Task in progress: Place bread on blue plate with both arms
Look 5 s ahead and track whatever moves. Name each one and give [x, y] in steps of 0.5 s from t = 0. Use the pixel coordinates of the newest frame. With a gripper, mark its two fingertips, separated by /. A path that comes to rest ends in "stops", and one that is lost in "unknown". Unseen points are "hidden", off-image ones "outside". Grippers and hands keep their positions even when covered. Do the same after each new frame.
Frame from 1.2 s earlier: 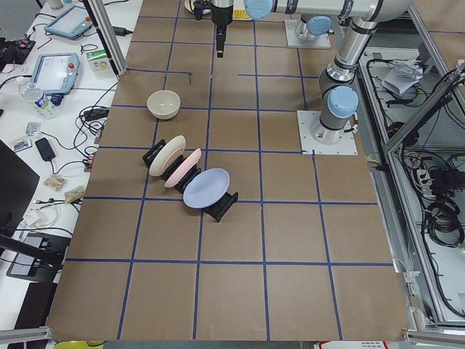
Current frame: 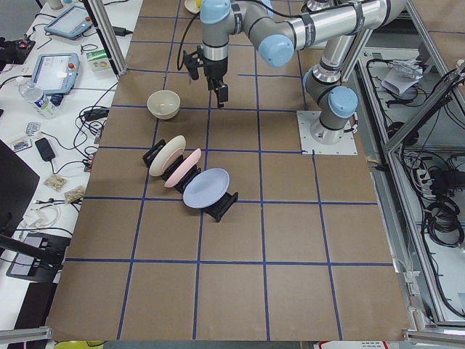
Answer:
blue plate: [206, 188] [206, 188] [206, 188] [206, 188] [206, 188] [207, 188] [209, 168] [212, 124] [216, 80] [213, 65] [206, 63]
yellow ridged bread: hidden hidden [239, 14] [239, 14] [239, 14] [239, 14] [239, 14] hidden hidden hidden [216, 1]
left gripper: [222, 108]/[219, 104] [221, 145]/[218, 141] [220, 183]/[216, 179] [220, 194]/[216, 190] [219, 198]/[215, 194] [222, 198]/[218, 195] [224, 178]/[221, 175] [223, 138]/[220, 135] [222, 97]/[220, 94] [216, 81]/[215, 78] [209, 76]/[208, 74]

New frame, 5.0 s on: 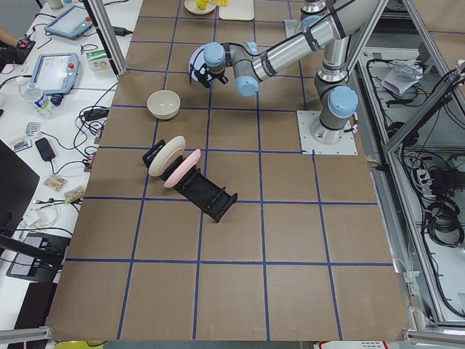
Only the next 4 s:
blue plate: [206, 63] [211, 68] [212, 70] stops
yellow ridged bread: [216, 1] [212, 16] [211, 33] [210, 50] [210, 61] [212, 70] [213, 75] stops
left gripper: [209, 76]/[208, 73] [212, 80]/[212, 77] [215, 81]/[213, 77] [217, 81]/[215, 77] [215, 76]/[214, 72] [212, 68]/[211, 64] [210, 64]/[210, 59] stops
right gripper: outside [206, 19]/[208, 15] [205, 34]/[206, 30] [204, 51]/[205, 47] [204, 58]/[205, 53] stops

